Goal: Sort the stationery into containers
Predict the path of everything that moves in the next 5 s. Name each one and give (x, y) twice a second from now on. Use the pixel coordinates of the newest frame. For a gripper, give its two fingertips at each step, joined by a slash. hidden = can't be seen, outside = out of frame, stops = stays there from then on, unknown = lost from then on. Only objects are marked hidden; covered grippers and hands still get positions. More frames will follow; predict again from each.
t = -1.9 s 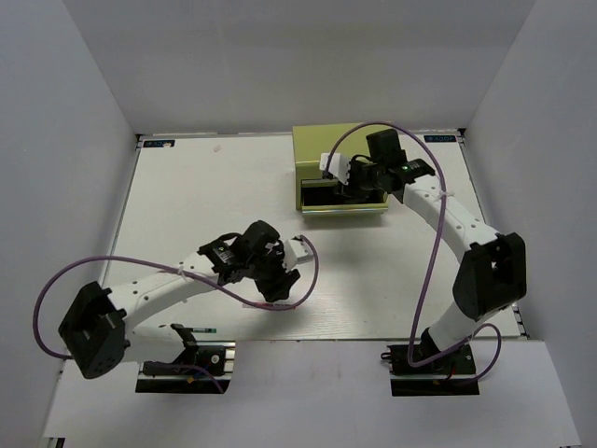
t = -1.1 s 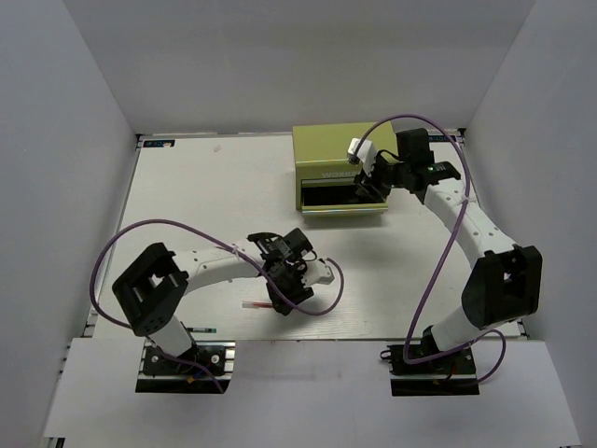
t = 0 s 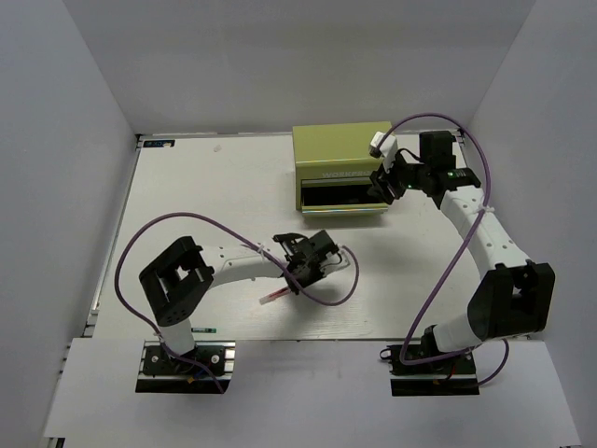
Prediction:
red pen: (285, 291) (338, 228) hidden hidden hidden hidden hidden hidden hidden hidden hidden
robot's left gripper: (296, 284)/(297, 285) (352, 220)/(352, 222) (353, 176)/(354, 178) (346, 179)/(353, 194) (319, 168)/(325, 171) (265, 145)/(294, 147) (251, 148)/(281, 151) (239, 156)/(269, 160) (241, 162)/(270, 164) stops
robot's right gripper: (368, 191)/(376, 176) (389, 188)/(389, 188) (404, 197)/(404, 197) (402, 201)/(409, 195) (374, 236)/(374, 236) (298, 298)/(295, 290) (229, 322)/(225, 303) (214, 337)/(212, 318) (208, 335)/(208, 317) (205, 333)/(206, 318) (203, 326)/(204, 319)

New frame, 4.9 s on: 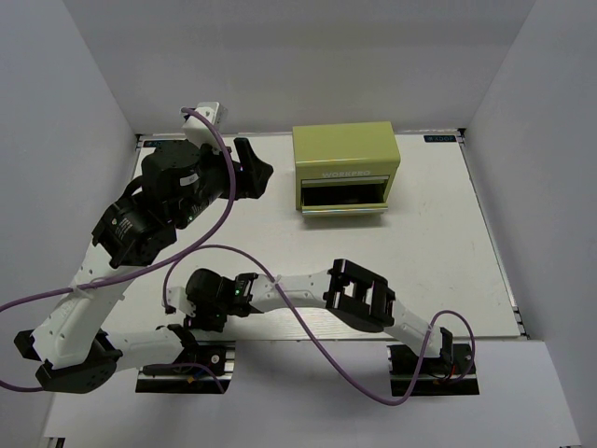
green pen: hidden (195, 316) (245, 292) (295, 258) (332, 211) (336, 185) (337, 186) (339, 187) hidden hidden hidden
robot's left gripper: (242, 164)/(271, 167) (245, 167)/(273, 170) (250, 191)/(276, 193) (254, 173)/(281, 173) (246, 194)/(271, 189) (252, 210)/(275, 204) (252, 213)/(274, 206) stops
robot's right gripper: (204, 330)/(204, 317) (211, 316)/(212, 315) (266, 292)/(266, 291) (313, 260)/(313, 259) (354, 214)/(354, 213) (351, 186)/(351, 185) (353, 187)/(353, 186) (356, 190)/(356, 188) (356, 198)/(357, 191) (349, 202)/(349, 202) (342, 221)/(342, 221)

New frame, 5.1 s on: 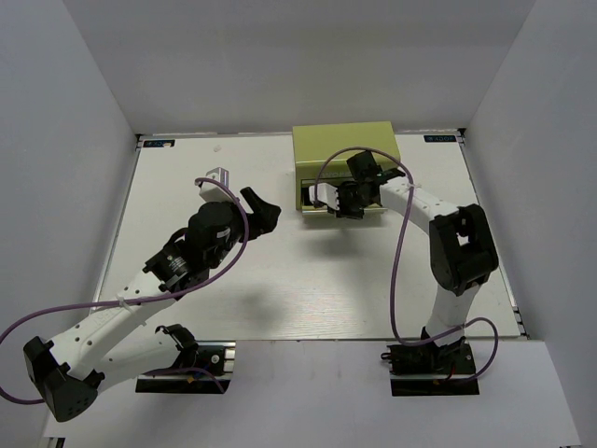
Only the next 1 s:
robot's right gripper: (339, 215)/(339, 215) (339, 198)/(339, 198) (333, 220)/(341, 195)

